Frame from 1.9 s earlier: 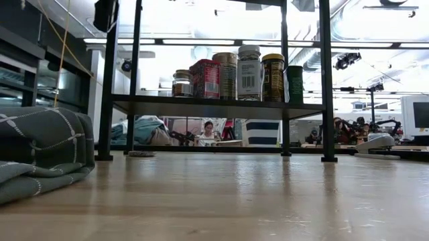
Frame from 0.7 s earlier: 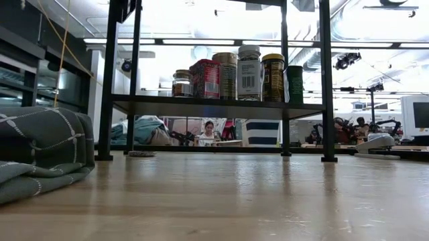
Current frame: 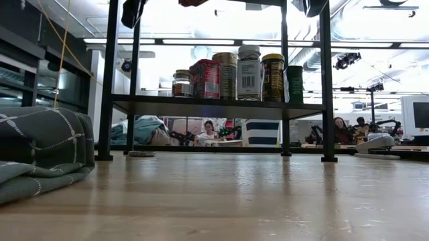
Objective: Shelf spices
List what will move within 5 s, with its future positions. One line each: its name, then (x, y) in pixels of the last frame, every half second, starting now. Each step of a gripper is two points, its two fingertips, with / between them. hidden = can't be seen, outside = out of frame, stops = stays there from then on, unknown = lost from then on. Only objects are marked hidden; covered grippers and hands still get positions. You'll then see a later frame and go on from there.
orange spice pouch: (194, 0) (194, 0) hidden hidden hidden hidden hidden hidden hidden (172, 28) (169, 41)
robot's left gripper: outside outside outside outside outside outside outside outside outside (165, 40)/(168, 37) (175, 19)/(179, 18)
robot's right gripper: outside outside outside outside outside outside outside outside outside outside/(277, 26) (297, 12)/(289, 40)

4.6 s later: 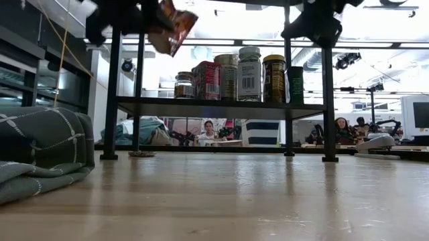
orange spice pouch: (172, 28) (168, 44) (165, 60) (164, 74) (160, 75) (157, 73) stops
robot's left gripper: (168, 32)/(172, 29) (172, 27)/(175, 26) (162, 57)/(165, 56) (165, 80)/(168, 79) (162, 83)/(173, 79) (162, 72)/(178, 66) (157, 60)/(178, 53) (157, 59)/(178, 54) (164, 45)/(185, 44) (170, 31)/(191, 31) (184, 9)/(205, 6)
robot's right gripper: (286, 3)/(282, 34) (299, 13)/(290, 41) (298, 21)/(289, 45) (294, 25)/(285, 46) (294, 25)/(285, 46) (294, 25)/(285, 46) (291, 27)/(283, 46) (289, 27)/(283, 47) (288, 26)/(282, 46) (288, 26)/(282, 46) (285, 13)/(278, 36)

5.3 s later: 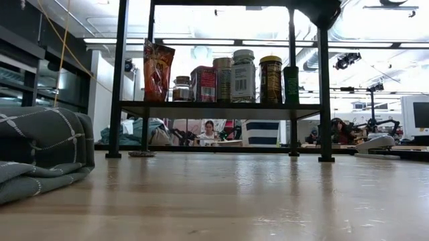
orange spice pouch: (158, 71) (158, 71) (158, 71) (158, 71) (158, 71) (164, 76) stops
robot's left gripper: outside outside (93, 14)/(93, 14) (141, 58)/(141, 58) (153, 126)/(153, 126) (161, 130)/(161, 130) (154, 96)/(154, 96) (163, 36)/(163, 36) (130, 66)/(130, 66) (93, 148)/(93, 148) (92, 137)/(91, 137)
robot's right gripper: outside/(284, 9) outside (394, 52)/(394, 52) (350, 95)/(350, 95) (325, 124)/(325, 124) (315, 129)/(315, 129) (323, 127)/(323, 127) (311, 122)/(311, 122) (309, 123)/(309, 123) (308, 122)/(308, 122) (292, 93)/(292, 93)

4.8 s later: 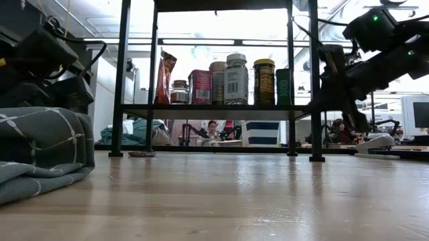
robot's left gripper: (81, 161)/(81, 160) (104, 85)/(103, 85) (99, 41)/(99, 41) stops
robot's right gripper: (303, 114)/(303, 114) (284, 71)/(284, 71) (277, 51)/(277, 51) (292, 10)/(292, 10) outside outside (333, 7)/(333, 7) (323, 50)/(323, 50) (343, 114)/(343, 114) (340, 57)/(340, 57) (339, 58)/(339, 58)

